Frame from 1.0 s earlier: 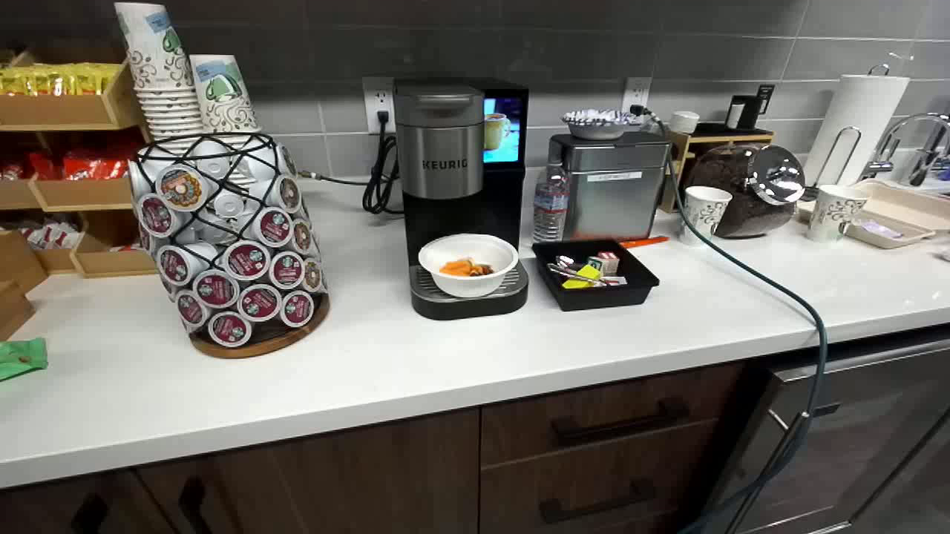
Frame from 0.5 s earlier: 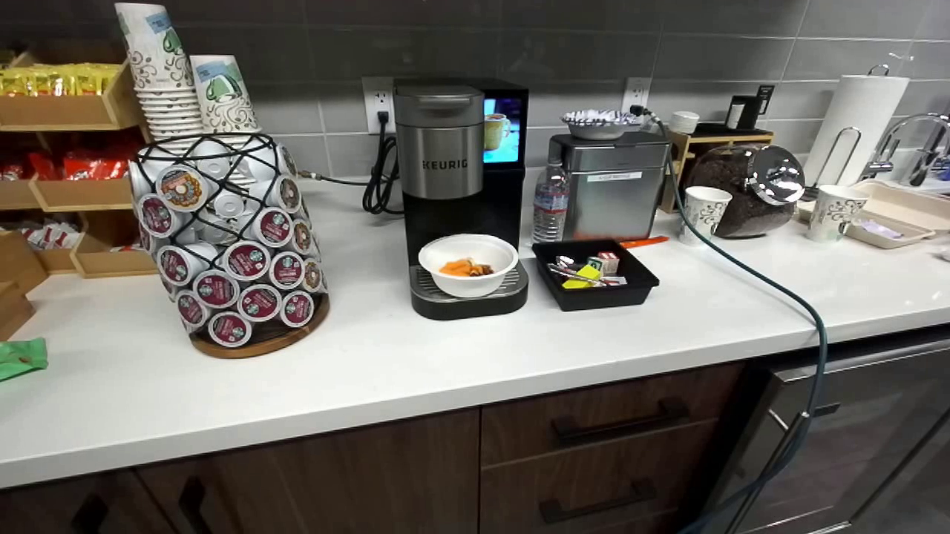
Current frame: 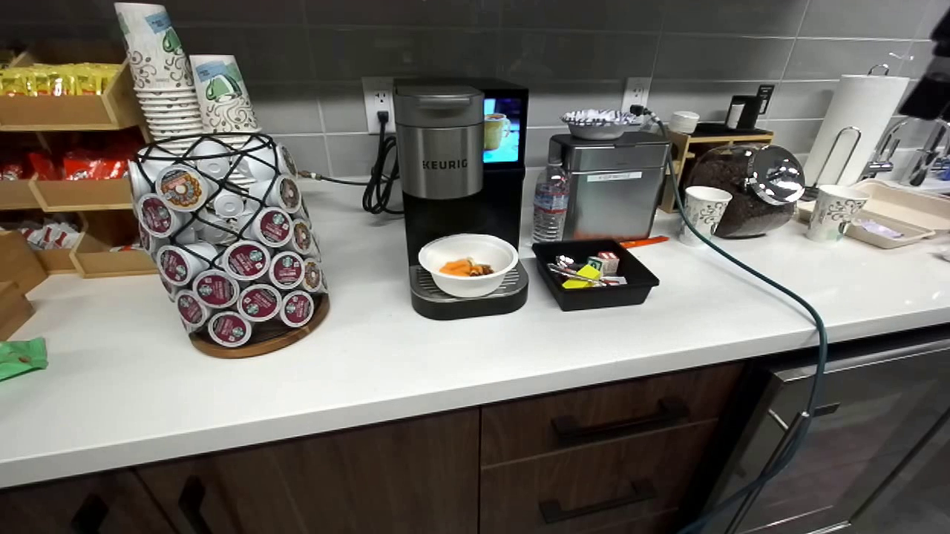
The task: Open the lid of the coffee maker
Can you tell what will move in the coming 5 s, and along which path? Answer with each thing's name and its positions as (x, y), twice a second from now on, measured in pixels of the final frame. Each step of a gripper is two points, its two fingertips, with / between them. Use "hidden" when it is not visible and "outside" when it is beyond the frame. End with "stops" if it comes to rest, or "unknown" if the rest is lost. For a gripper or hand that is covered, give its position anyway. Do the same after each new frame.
gripper: outside/(913, 118) (778, 132)/(718, 93) (730, 128)/(668, 74) (600, 145)/(556, 67) (507, 78)/outside (495, 79)/outside (484, 100)/(459, 12) (473, 96)/(451, 9) (469, 104)/(447, 22) (465, 117)/(442, 37) (455, 85)/outside

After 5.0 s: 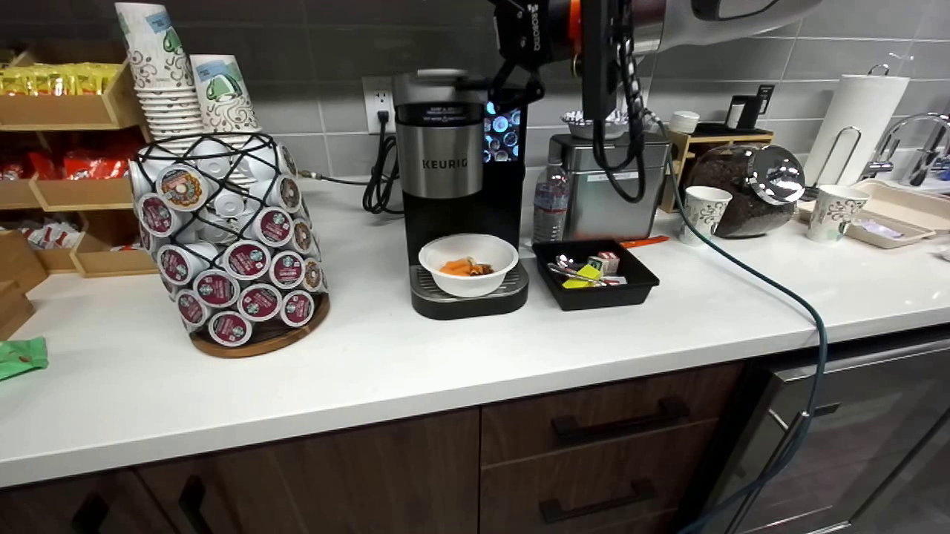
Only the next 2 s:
black coffee maker lid with silver handle: (438, 86) (435, 56) stops
gripper: (455, 85)/outside outside (442, 15)/outside outside (685, 106)/(644, 34)

